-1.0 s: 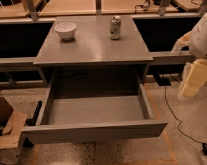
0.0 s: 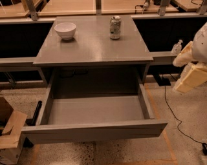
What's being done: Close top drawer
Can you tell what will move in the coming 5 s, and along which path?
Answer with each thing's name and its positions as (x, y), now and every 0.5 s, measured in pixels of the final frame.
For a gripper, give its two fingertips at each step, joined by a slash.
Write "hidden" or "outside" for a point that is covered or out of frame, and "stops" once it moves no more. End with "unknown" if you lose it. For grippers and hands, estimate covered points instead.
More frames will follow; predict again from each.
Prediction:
grey top drawer: (94, 105) (94, 105) (94, 105) (94, 105) (94, 105) (94, 105) (94, 102) (94, 100) (94, 100) (94, 94) (94, 92)
robot gripper: (175, 63)/(175, 90) (172, 75)/(171, 85) (168, 86)/(166, 92) (163, 120)/(162, 125) (159, 136)/(158, 140) (155, 142)/(155, 146) (150, 143)/(149, 147) (144, 140)/(143, 143) (137, 130)/(137, 134) (132, 117)/(131, 120) (125, 102)/(125, 106)

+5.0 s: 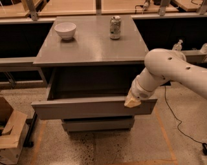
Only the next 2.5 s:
grey top drawer: (94, 92) (94, 92) (95, 87) (95, 83) stops
robot gripper: (125, 102)/(125, 106) (123, 98)/(123, 101) (121, 91)/(121, 94) (119, 87)/(119, 89) (117, 87)/(117, 89) (116, 87)/(115, 89)

